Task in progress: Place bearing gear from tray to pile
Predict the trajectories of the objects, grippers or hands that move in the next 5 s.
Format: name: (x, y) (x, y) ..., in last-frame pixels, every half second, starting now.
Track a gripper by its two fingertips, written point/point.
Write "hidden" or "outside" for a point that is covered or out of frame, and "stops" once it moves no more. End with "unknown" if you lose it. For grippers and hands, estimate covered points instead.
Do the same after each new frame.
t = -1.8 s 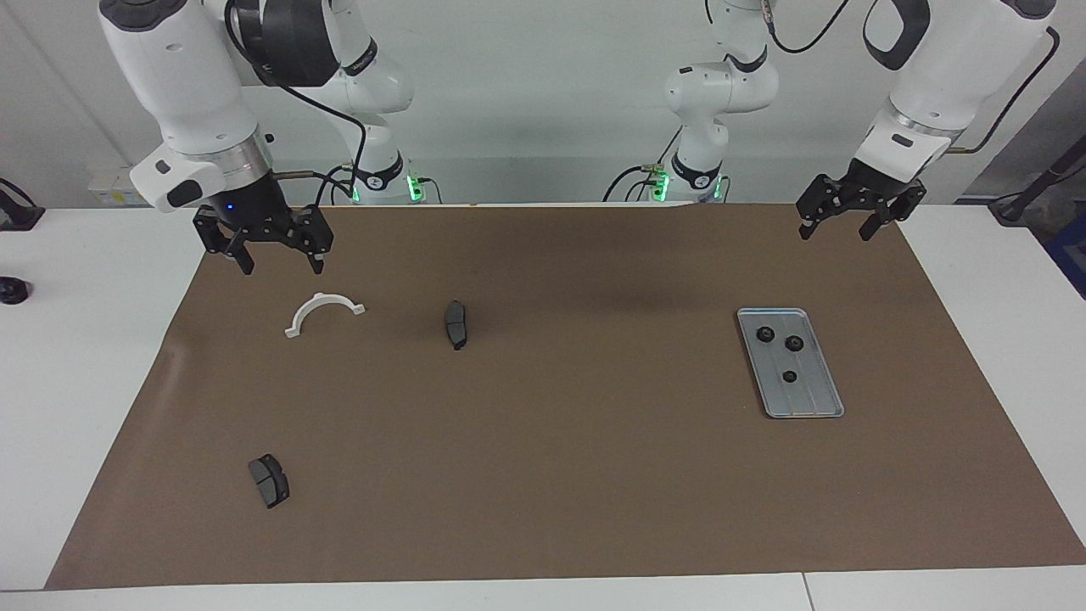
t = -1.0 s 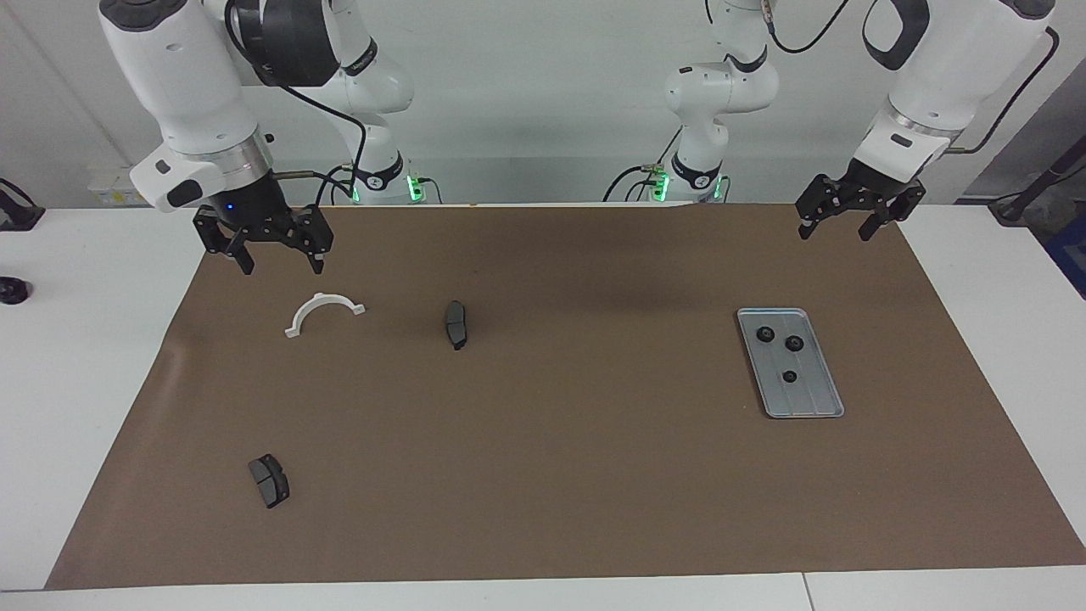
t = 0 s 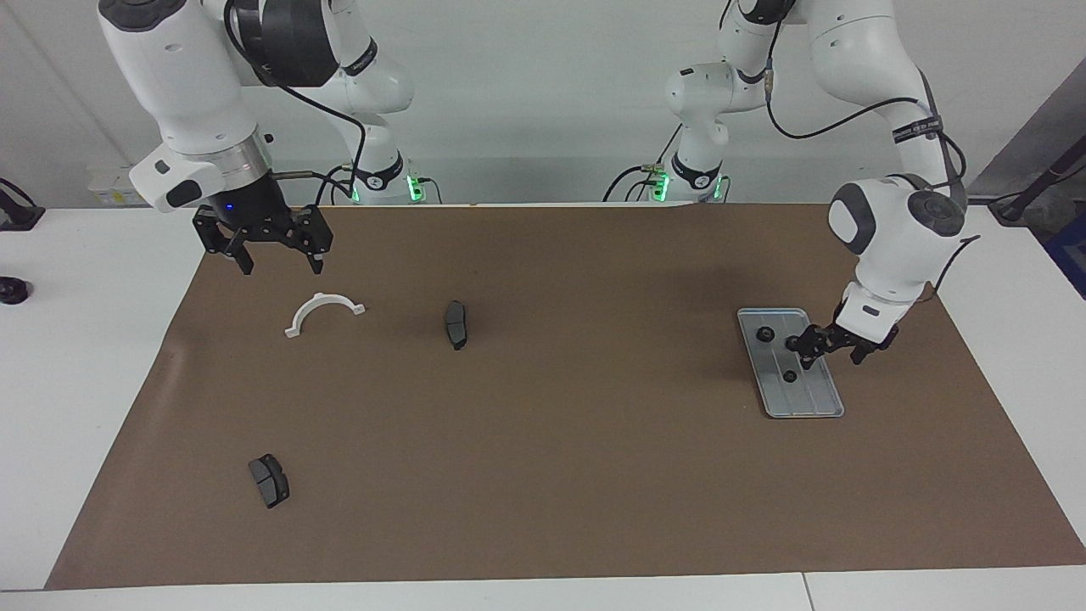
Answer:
small black bearing gear: (789, 375) (789, 375) (789, 375) (788, 376) (786, 369) (699, 364) (582, 368) (566, 376) stops
robot's left gripper: (813, 364)/(860, 359) (789, 376)/(825, 370) (785, 384)/(813, 379) (787, 384)/(798, 382) (795, 375)/(806, 373) (683, 364)/(693, 360) (574, 372)/(583, 368) (563, 386)/(574, 380) (655, 383)/(683, 352) (783, 370)/(806, 336) (803, 363)/(817, 336)
robot's right gripper: (252, 269)/(316, 269) (251, 269)/(315, 269) (251, 269)/(315, 269) (251, 269)/(315, 269) (251, 269)/(315, 269) (250, 269)/(314, 269) (250, 269)/(314, 269) (258, 269)/(322, 269) (339, 297)/(397, 297) (451, 344)/(502, 346) (523, 372)/(566, 372)

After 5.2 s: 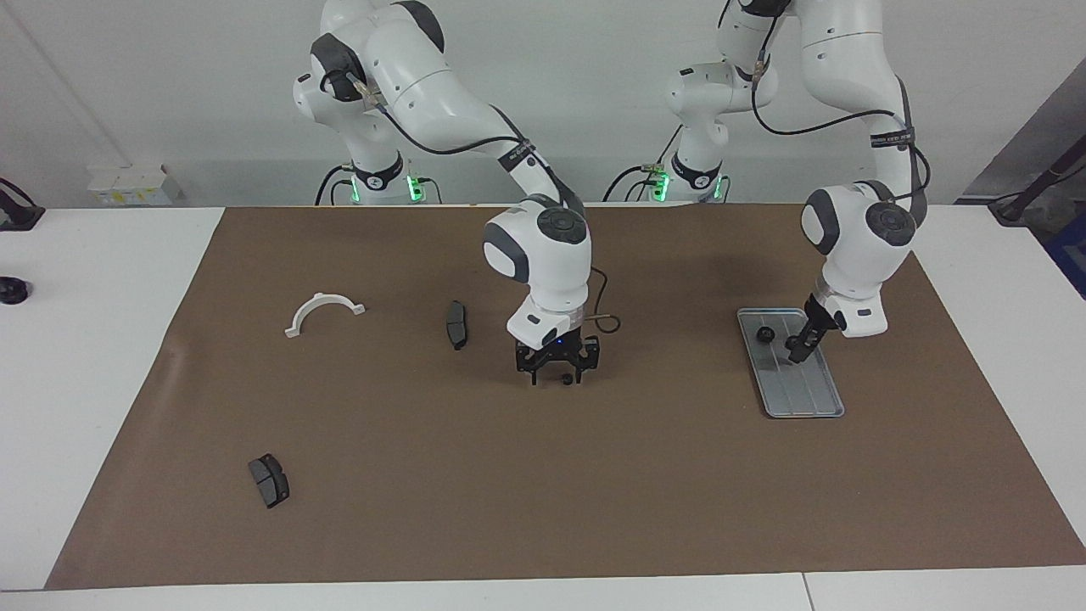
small black bearing gear: (567, 378) (567, 378) (567, 378) (567, 378) (567, 378) (548, 392) (456, 433) (330, 453) (314, 451) stops
black bearing gear: (794, 343) (794, 343) (802, 345) (824, 326) (824, 307) (779, 300) (656, 327) (553, 363) (546, 385) (543, 393) (543, 394)
robot's left gripper: (797, 361)/(809, 338) (795, 360)/(804, 343) (804, 356)/(810, 345) (835, 332)/(844, 321) (829, 315)/(839, 304) (782, 306)/(793, 297) (631, 339)/(643, 332) (552, 371)/(564, 365) (546, 390)/(555, 382) (550, 390)/(572, 369) (685, 359)/(703, 329)
robot's right gripper: (536, 382)/(576, 381) (551, 385)/(586, 382) (554, 382)/(584, 380) (558, 383)/(577, 382) (561, 383)/(573, 382) (538, 397)/(550, 396) (417, 443)/(430, 444) (321, 452)/(334, 454) (281, 446)/(312, 452) (305, 438)/(357, 445) (446, 420)/(498, 418)

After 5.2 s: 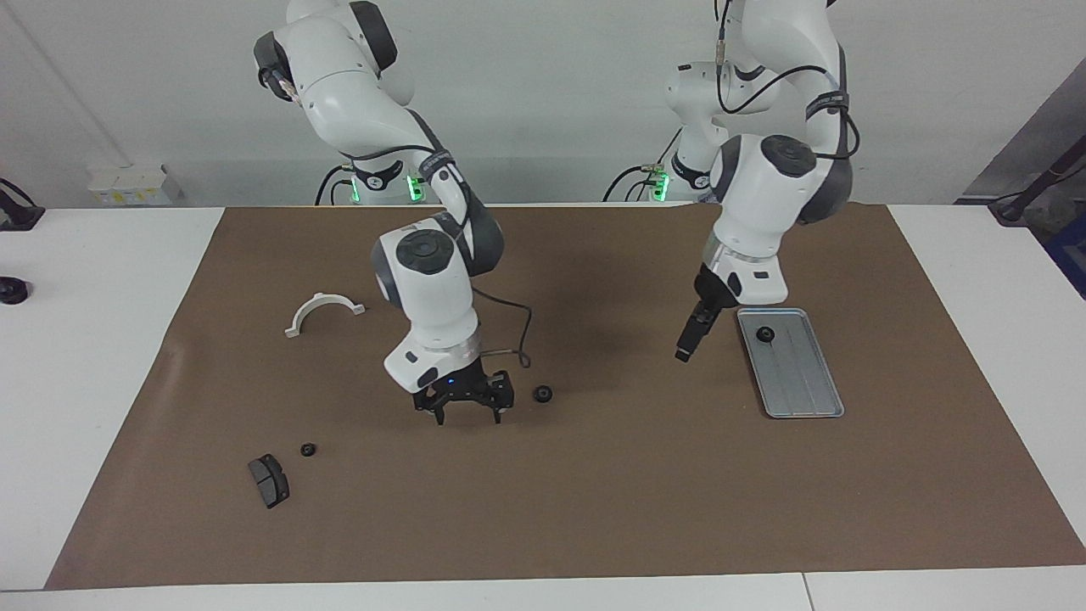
black bearing gear: (543, 394) (543, 394) (543, 394) (535, 394) (525, 400) (376, 422) (324, 400) (324, 389) stops
black bearing gear: (765, 334) (765, 334) (765, 334) (762, 333) (764, 333) (787, 323) (694, 337) (587, 364) (553, 388) stops
robot's left gripper: (738, 359)/(759, 331) (770, 350)/(801, 332) (755, 345)/(788, 331) (760, 341)/(779, 333) (764, 342)/(776, 337) (786, 329)/(800, 323) (658, 352)/(668, 345) (555, 384)/(564, 378) (547, 395)/(557, 385) (591, 386)/(612, 362) (709, 346)/(747, 330)
robot's right gripper: (482, 408)/(532, 404) (514, 399)/(558, 395) (521, 398)/(551, 394) (527, 397)/(544, 395) (473, 419)/(491, 418) (356, 421)/(376, 422) (306, 395)/(325, 396) (306, 382)/(337, 386) (315, 379)/(366, 382) (388, 390)/(441, 388) (483, 384)/(533, 374)

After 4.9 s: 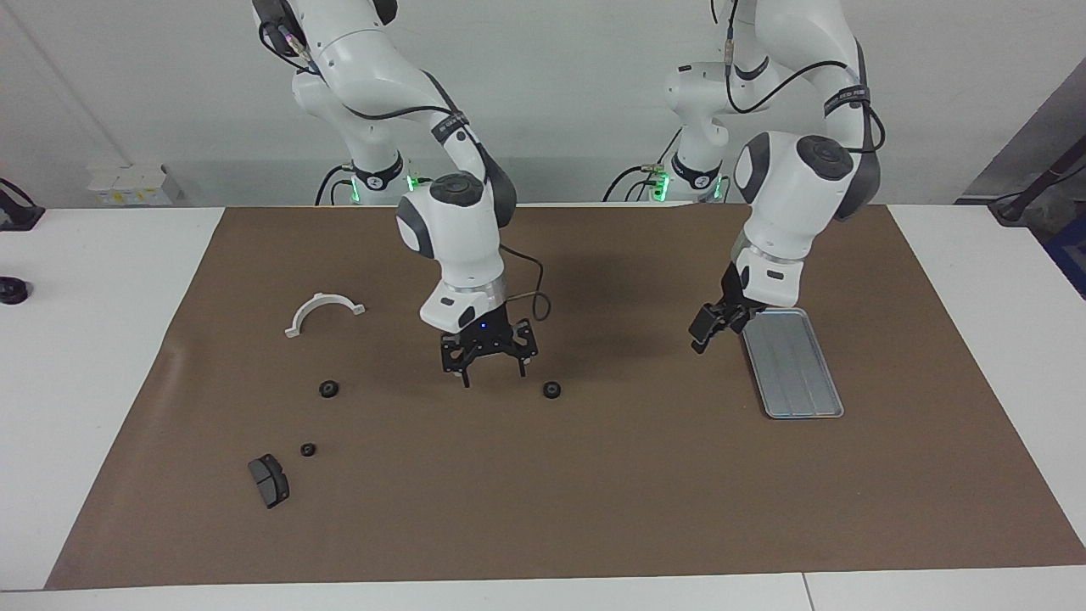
black bearing gear: (551, 390) (551, 390) (551, 390) (551, 390) (548, 392) (518, 407) (433, 444) (370, 456) (340, 457) stops
robot's left gripper: (702, 350)/(737, 332) (748, 308)/(799, 307) (778, 259)/(832, 256) (800, 234)/(856, 233) (799, 234)/(855, 233) (804, 221)/(860, 222) stops
robot's right gripper: (472, 384)/(522, 374) (523, 406)/(568, 396) (536, 406)/(577, 397) (533, 403)/(566, 399) (539, 402)/(555, 400) (526, 412)/(540, 411) (414, 456)/(430, 456) (356, 466)/(372, 467) (311, 466)/(340, 469) (267, 402)/(324, 412) (272, 308)/(334, 314)

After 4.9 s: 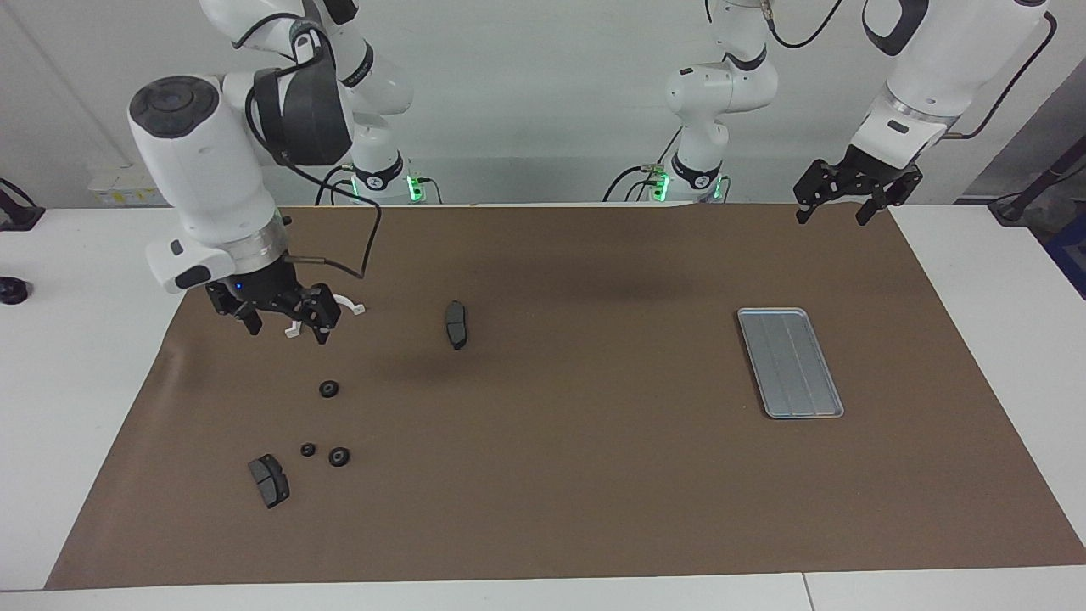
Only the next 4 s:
robot's right gripper: (259, 331)/(321, 340) (327, 274)/(389, 276) (330, 276)/(391, 278) (328, 269)/(386, 272) (310, 263)/(367, 268) (311, 261)/(368, 266) (309, 259)/(366, 264) (276, 263)/(334, 265) (258, 264)/(317, 265)

